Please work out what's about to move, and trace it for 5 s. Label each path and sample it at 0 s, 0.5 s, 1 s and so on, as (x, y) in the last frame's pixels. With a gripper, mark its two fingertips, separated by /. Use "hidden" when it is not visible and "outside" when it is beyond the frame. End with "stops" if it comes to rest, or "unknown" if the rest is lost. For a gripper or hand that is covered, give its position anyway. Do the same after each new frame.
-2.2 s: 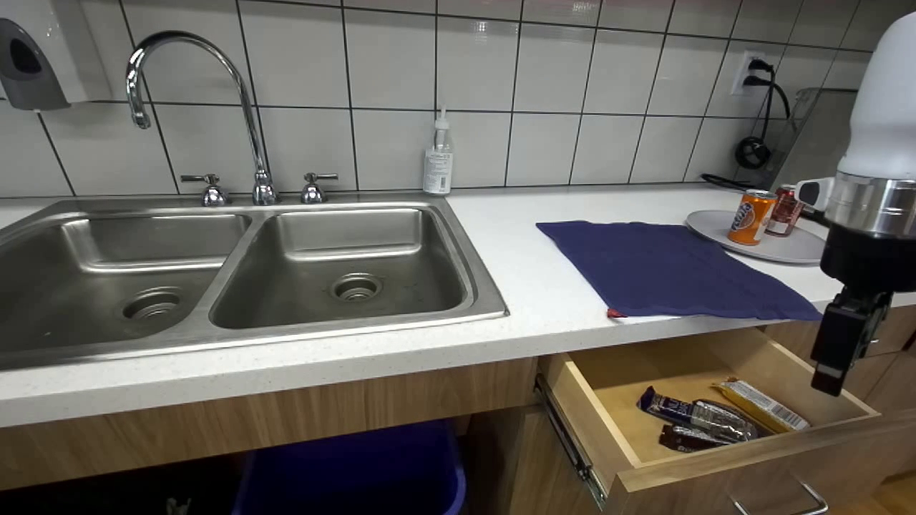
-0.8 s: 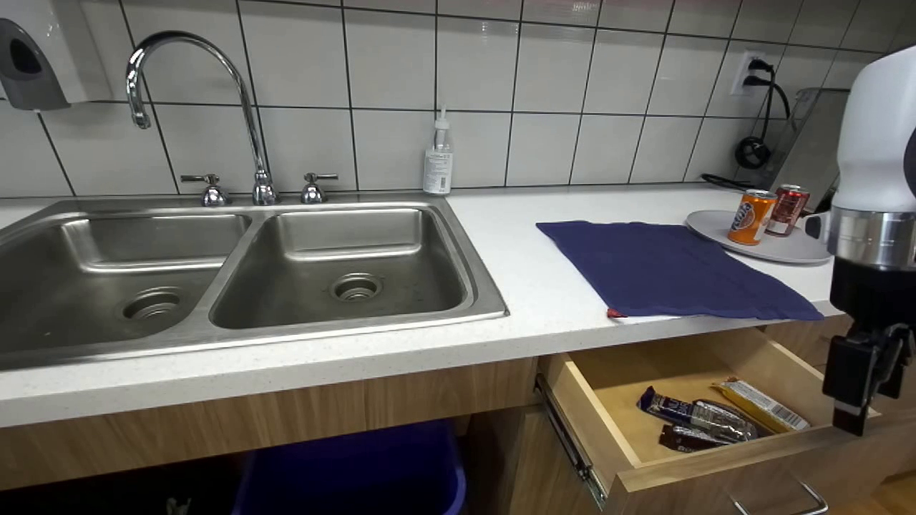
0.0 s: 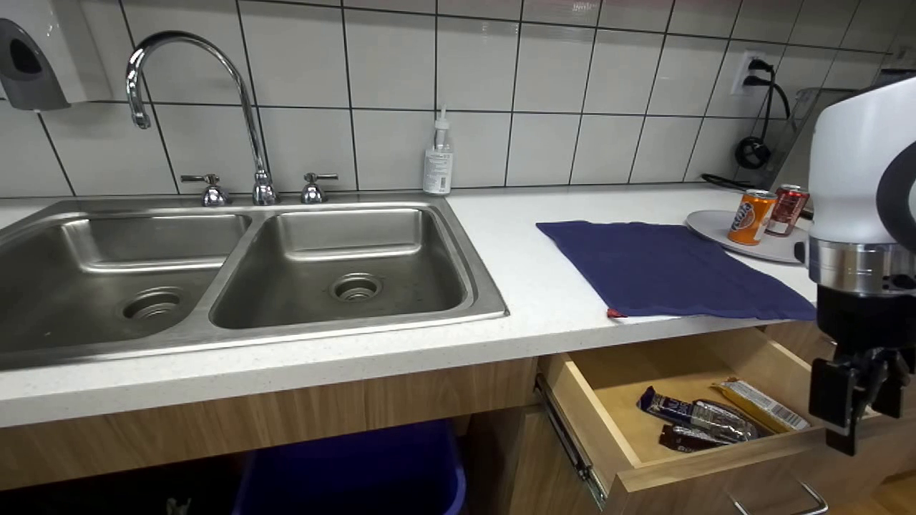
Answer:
wooden drawer with metal handle: (726, 426) (726, 426) (725, 426) (721, 423) (713, 418) (705, 414) (697, 409) (691, 406) (685, 402) (679, 397) (672, 392)
gripper: (880, 413)/(844, 449) (873, 423)/(836, 459) (867, 430)/(831, 466) (860, 419)/(824, 458) (848, 406)/(810, 444) (836, 398)/(797, 434) (818, 388)/(777, 420) (809, 382)/(766, 412) (798, 374)/(752, 401) (790, 372)/(742, 396) (775, 363)/(728, 385)

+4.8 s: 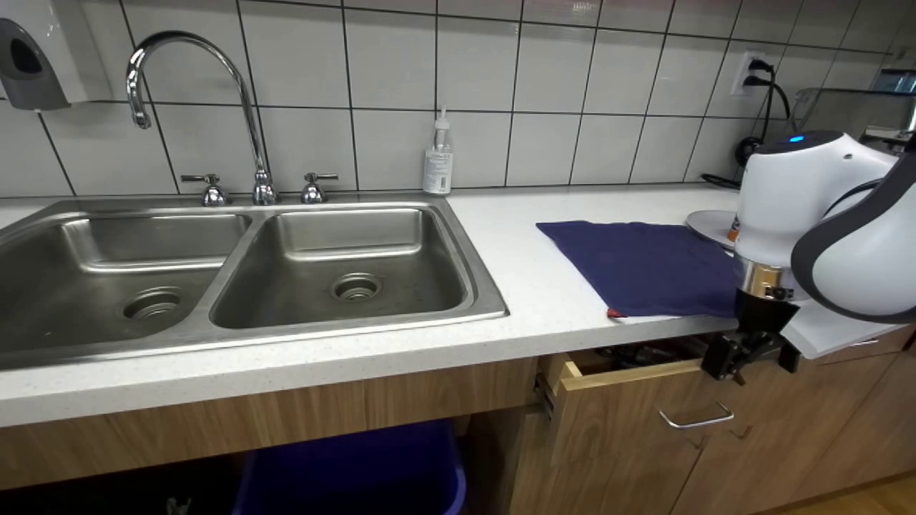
wooden drawer with metal handle: (676, 395) (667, 387) (660, 381) stops
gripper: (783, 369)/(735, 391) (765, 356)/(717, 376) (755, 348)/(706, 366) (754, 347)/(706, 364) (755, 343)/(711, 363) (770, 344)/(732, 369) (782, 344)/(746, 371) (789, 353)/(753, 381) (797, 355)/(760, 384) (798, 345)/(760, 373) (790, 327)/(752, 353)

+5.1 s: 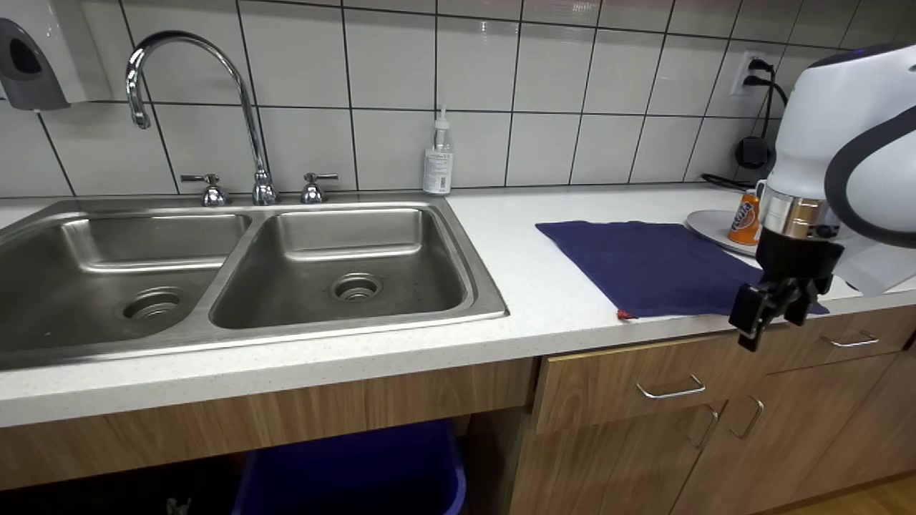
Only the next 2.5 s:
gripper: (789, 322)/(750, 348) (779, 299)/(739, 323) (762, 274)/(721, 295) (747, 243)/(704, 259) (728, 218)/(686, 232) (721, 211)/(680, 226)

